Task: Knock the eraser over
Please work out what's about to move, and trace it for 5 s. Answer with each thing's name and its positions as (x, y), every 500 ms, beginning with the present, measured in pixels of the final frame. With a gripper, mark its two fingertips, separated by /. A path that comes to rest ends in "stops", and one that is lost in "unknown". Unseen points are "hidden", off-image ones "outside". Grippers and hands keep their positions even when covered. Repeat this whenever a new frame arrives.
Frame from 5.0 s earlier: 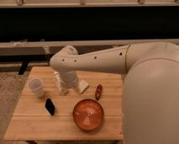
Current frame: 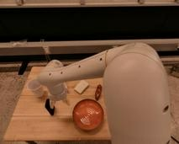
robot's right gripper: (52, 107)/(70, 103) (50, 109)/(68, 104) (48, 110)/(66, 106) (47, 111)/(65, 106) (46, 111)/(64, 106) (46, 112)/(63, 106) (47, 113)/(65, 108) (52, 111)/(70, 107) (57, 106)/(73, 103) (57, 102)/(73, 99) (55, 103)/(71, 100)

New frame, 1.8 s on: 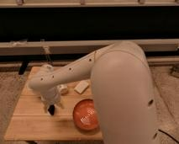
robot's right gripper: (46, 111)/(64, 106) (46, 111)/(64, 106) (46, 113)/(64, 107) (51, 112)/(69, 108) (55, 108)/(72, 105) (57, 103)/(73, 100) (56, 102)/(72, 99) (54, 103)/(71, 100) (52, 105)/(69, 101) (51, 106)/(68, 102) (50, 107)/(67, 103)

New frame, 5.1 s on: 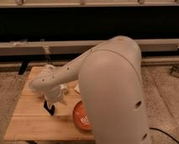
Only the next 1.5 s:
black eraser: (49, 106) (46, 106) (40, 111) (40, 111)

